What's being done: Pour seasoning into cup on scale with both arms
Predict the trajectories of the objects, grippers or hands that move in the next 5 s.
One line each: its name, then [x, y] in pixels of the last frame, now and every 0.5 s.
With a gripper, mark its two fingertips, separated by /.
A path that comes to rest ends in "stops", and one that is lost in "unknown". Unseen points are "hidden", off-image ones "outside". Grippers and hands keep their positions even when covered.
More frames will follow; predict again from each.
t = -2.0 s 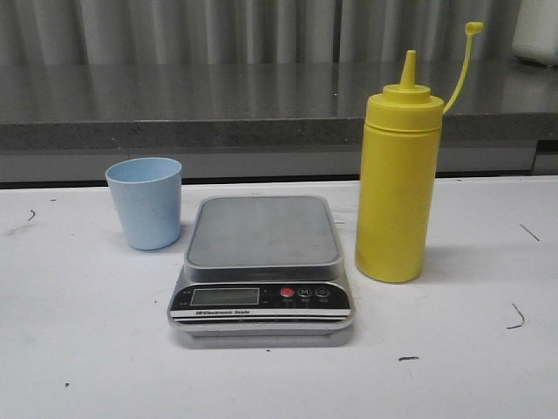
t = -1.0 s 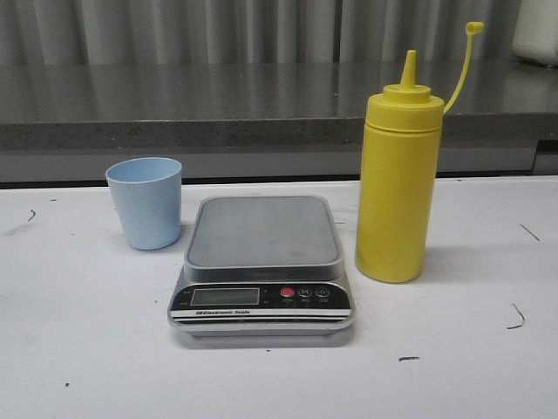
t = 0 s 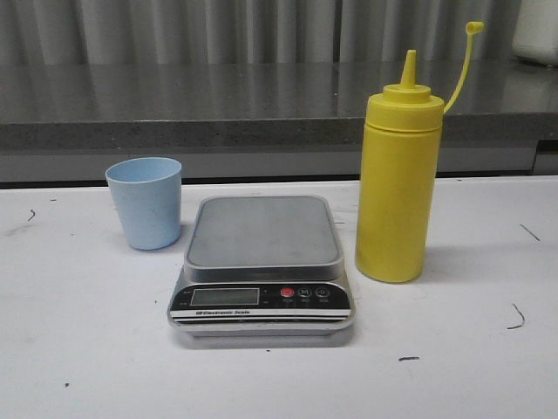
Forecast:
light blue plastic cup: [146, 203] [146, 203] [146, 203] [146, 203] [146, 203] [146, 203] [146, 203] [146, 203] [147, 202] [194, 138] [235, 119]
robot's left gripper: outside outside outside outside outside [44, 102]/[93, 108] [96, 154]/[133, 160] [112, 187]/[143, 194] [129, 193]/[132, 194] [133, 94]/[136, 95] [235, 121]/[237, 121]

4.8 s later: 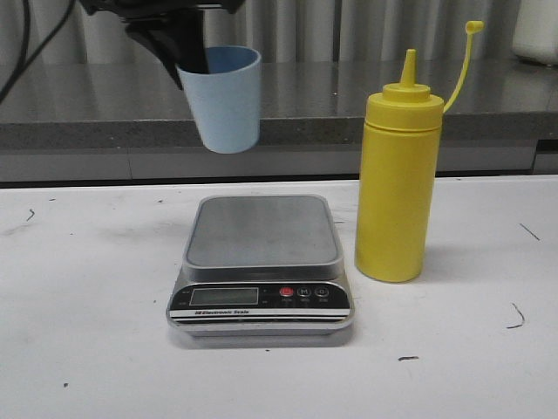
light blue plastic cup: [223, 99] [253, 151] [260, 168] [260, 175] stops
robot's left gripper: [203, 89]/[205, 89] [239, 144]/[241, 144] [240, 164]/[242, 165] [217, 121]/[252, 128] outside outside stops
robot's right gripper: outside outside outside outside outside outside outside outside outside outside [534, 109]/outside

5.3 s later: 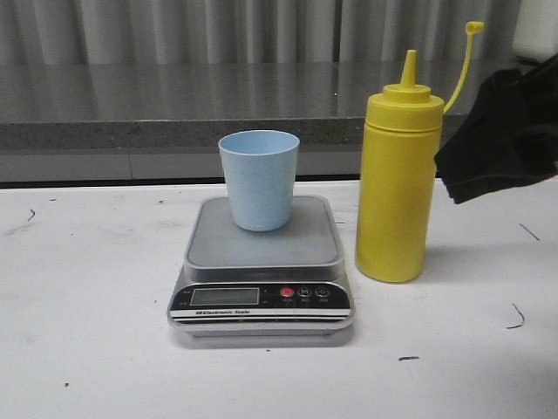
yellow squeeze bottle: [398, 178] [398, 178] [399, 178] [399, 178] [426, 151] [459, 117] [440, 49] [405, 76] [392, 81] [386, 72] [401, 65]
robot's right gripper: [439, 161]/[506, 148] [395, 192]/[457, 183] [362, 186]/[419, 180] [341, 197]/[395, 192] [344, 198]/[389, 194] [404, 148]/[452, 135] [396, 80]/[426, 44] [392, 116]/[392, 71] [393, 95]/[374, 51] [385, 91]/[365, 47] [381, 109]/[388, 62]

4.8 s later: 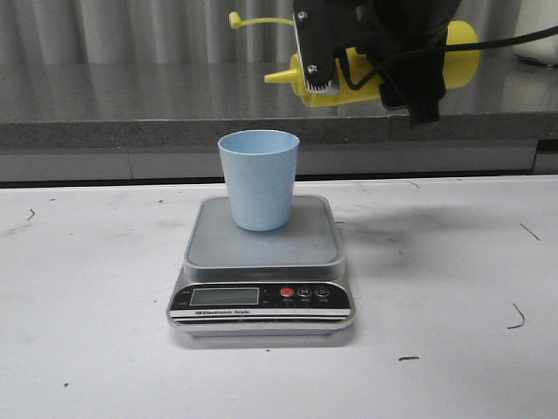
yellow squeeze bottle: [383, 65] [439, 65] [516, 60] [521, 91] [482, 118] [464, 141] [458, 159] [462, 163] [466, 166] stops
robot's right gripper: [379, 98]/[372, 51] [417, 102]/[445, 61] [466, 104]/[515, 85] [454, 123]/[501, 114] [421, 144]/[463, 134] [408, 166]/[447, 160] [403, 173]/[446, 167] [408, 172]/[454, 166] [445, 203]/[498, 195] [530, 241]/outside outside

